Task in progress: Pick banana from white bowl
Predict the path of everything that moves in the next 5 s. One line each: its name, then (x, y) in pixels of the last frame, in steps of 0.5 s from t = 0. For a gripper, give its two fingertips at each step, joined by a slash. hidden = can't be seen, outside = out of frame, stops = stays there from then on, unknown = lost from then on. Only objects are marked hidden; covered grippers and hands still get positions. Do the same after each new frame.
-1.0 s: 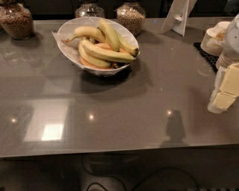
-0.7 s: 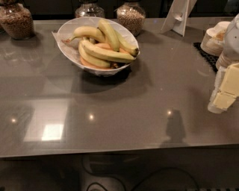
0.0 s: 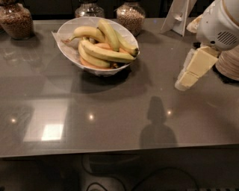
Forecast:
robot gripper: (183, 89)/(177, 85) (157, 71)/(152, 67) (131, 54)/(127, 49) (127, 52)/(124, 48) (119, 48)/(118, 44) (112, 43)/(113, 39) (105, 37)/(107, 34) (101, 36)/(106, 32) (98, 35)/(106, 30) (100, 35)/(108, 30) (102, 35)/(110, 29)

